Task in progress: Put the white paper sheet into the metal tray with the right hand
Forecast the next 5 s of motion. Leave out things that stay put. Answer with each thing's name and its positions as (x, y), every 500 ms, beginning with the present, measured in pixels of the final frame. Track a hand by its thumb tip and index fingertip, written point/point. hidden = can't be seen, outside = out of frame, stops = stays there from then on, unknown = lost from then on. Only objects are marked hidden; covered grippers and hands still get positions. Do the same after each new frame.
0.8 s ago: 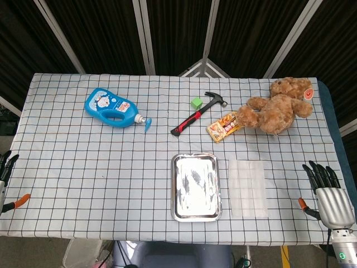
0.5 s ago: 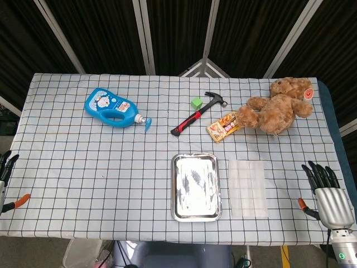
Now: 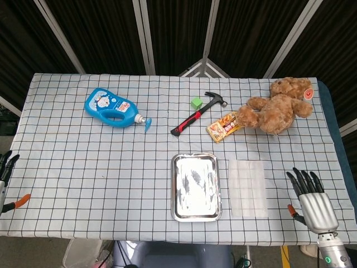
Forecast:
white paper sheet: (248, 188) (248, 188) (248, 188) (248, 188) (247, 188) (247, 187) (245, 185) (243, 182) (239, 175) (239, 173) (239, 172)
right robot hand: (289, 205)/(287, 173) (272, 221)/(264, 191) (267, 224)/(257, 194) (269, 221)/(260, 191) (268, 218)/(260, 189) (267, 217)/(258, 189) (265, 214)/(257, 187) (260, 210)/(252, 184) (249, 203)/(243, 183) (247, 198)/(245, 191) (248, 193)/(247, 190)

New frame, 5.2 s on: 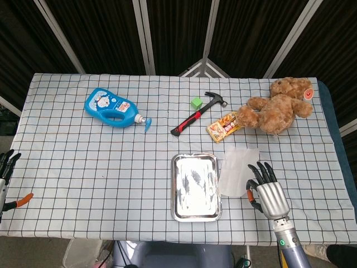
white paper sheet: (239, 172) (215, 175) (196, 177) (196, 180) (207, 183) (203, 190) (198, 192) (198, 195) (202, 188) (204, 185) (201, 186)
right robot hand: (249, 190)/(248, 188) (222, 179)/(221, 177) (202, 178)/(200, 176) (201, 189)/(200, 186) (212, 197)/(211, 195) (210, 209)/(209, 207) (198, 208)/(197, 207) (202, 212)/(200, 210) (211, 206)/(210, 204) (218, 200)/(216, 198) (219, 212)/(205, 183)

